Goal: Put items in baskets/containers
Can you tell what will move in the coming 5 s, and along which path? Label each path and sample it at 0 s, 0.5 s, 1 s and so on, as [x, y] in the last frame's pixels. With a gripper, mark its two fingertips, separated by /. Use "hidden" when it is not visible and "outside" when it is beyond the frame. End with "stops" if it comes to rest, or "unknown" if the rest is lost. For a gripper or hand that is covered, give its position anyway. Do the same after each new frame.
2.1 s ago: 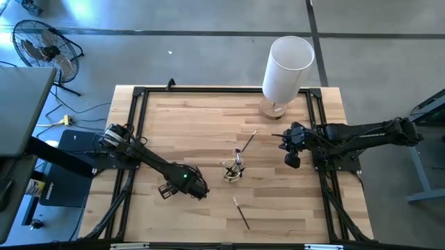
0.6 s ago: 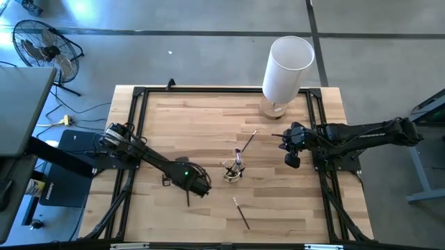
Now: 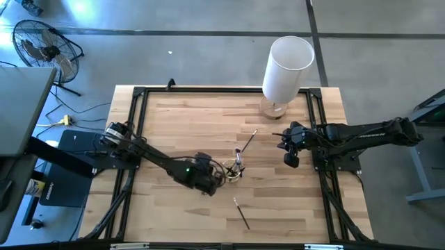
dark pencil: [202, 178] [207, 166] [227, 158] [242, 155] [237, 162] [232, 167] stops
robot's left gripper: [212, 168]/[212, 168] [214, 150]/[214, 150] [234, 147]/[234, 148] [247, 149]/[247, 149] [238, 155]/[238, 155] [239, 167]/[239, 168] [241, 165]/[242, 169] [240, 142]/[244, 149] [215, 134]/[222, 137] [206, 145]/[206, 146] [189, 135]/[189, 135]
robot's right gripper: [277, 147]/[277, 146] [277, 146]/[277, 146] [274, 145]/[274, 145] [273, 145]/[273, 145] [273, 146]/[273, 146] [273, 146]/[273, 146] [273, 146]/[273, 146] [273, 146]/[273, 146] [271, 145]/[271, 145] [267, 144]/[267, 144] [247, 132]/[247, 132]

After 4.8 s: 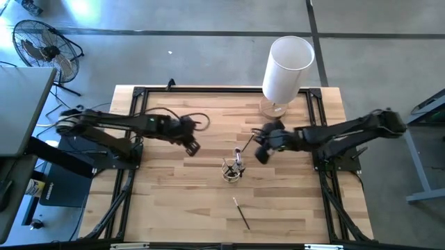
robot's left gripper: [196, 140]/[196, 140] [185, 134]/[185, 134] stops
robot's right gripper: [254, 139]/[254, 139] [255, 130]/[256, 130] [255, 129]/[260, 129] [257, 129]/[262, 131] [258, 132]/[263, 133] [260, 129]/[265, 130] [259, 129]/[264, 131] [260, 133]/[263, 134] [260, 133]/[260, 133] [253, 128]/[253, 128] [260, 130]/[260, 130]

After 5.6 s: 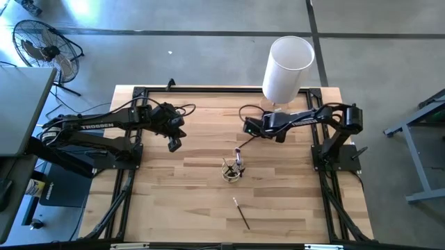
black pencil with silver end: [248, 141] [249, 143] [251, 145] [254, 145] [255, 141] [257, 142] [250, 153] [232, 160] [230, 166] stops
robot's right gripper: [259, 130]/[264, 132] [260, 133]/[262, 134] [260, 133]/[260, 133] [256, 131]/[256, 131] [249, 129]/[249, 129] [251, 138]/[251, 138] [252, 145]/[252, 145] [230, 158]/[230, 158] [229, 162]/[229, 161] [236, 147]/[236, 139] [255, 140]/[256, 139]

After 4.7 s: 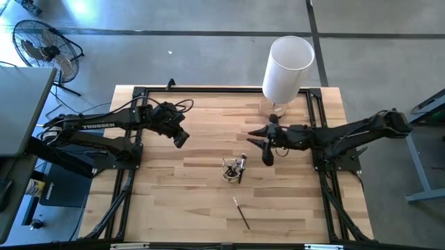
robot's left gripper: [189, 136]/[189, 136] [188, 130]/[188, 130] [189, 135]/[189, 135] [190, 144]/[190, 144] [200, 162]/[200, 162] [204, 173]/[204, 173] [191, 171]/[191, 171] [181, 168]/[181, 168] [181, 169]/[181, 169] [178, 174]/[178, 174] [178, 175]/[178, 175]
robot's right gripper: [246, 139]/[247, 134] [254, 142]/[254, 142] [261, 159]/[261, 159] [272, 171]/[272, 171] [281, 162]/[281, 162] [279, 161]/[279, 161] [265, 164]/[265, 164] [249, 178]/[249, 178] [240, 198]/[240, 198] [238, 205]/[238, 205] [235, 199]/[235, 199]

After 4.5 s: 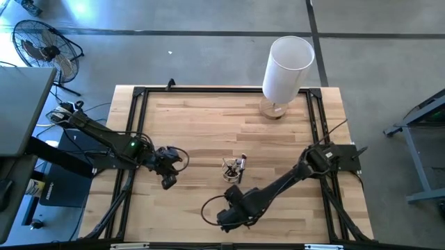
black pencil with silver end: [241, 213] [241, 213] [241, 213] [241, 213] [241, 213] [242, 212] [245, 208] [245, 199] [248, 170] [242, 160] [237, 161]
robot's left gripper: [178, 174]/[178, 174] [178, 175]/[178, 175] [178, 175]/[178, 175] [178, 175]/[178, 175] [178, 175]/[178, 175] [179, 175]/[179, 175] [178, 176]/[178, 176] [178, 177]/[178, 177] [181, 170]/[181, 170] [182, 164]/[182, 164] [183, 163]/[183, 163]
robot's right gripper: [238, 205]/[238, 205] [235, 199]/[235, 199] [234, 198]/[234, 198] [232, 199]/[235, 197] [233, 202]/[236, 200] [235, 200]/[235, 200] [236, 204]/[236, 204] [233, 194]/[233, 194] [248, 165]/[248, 165] [243, 155]/[243, 155] [237, 157]/[237, 157]

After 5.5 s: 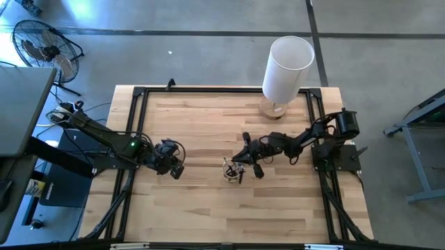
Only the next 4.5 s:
robot's left gripper: [183, 163]/[183, 163] [183, 163]/[183, 163] [180, 162]/[180, 162] [171, 151]/[171, 151] [166, 146]/[166, 146] [165, 148]/[165, 148] stops
robot's right gripper: [231, 161]/[231, 161] [233, 161]/[231, 156] [249, 139]/[249, 138] [245, 132]/[245, 132] [245, 134]/[245, 134] [249, 149]/[252, 149] [244, 157]/[251, 157] [243, 158]/[248, 158] [246, 157]/[246, 157] [250, 157]/[250, 157]

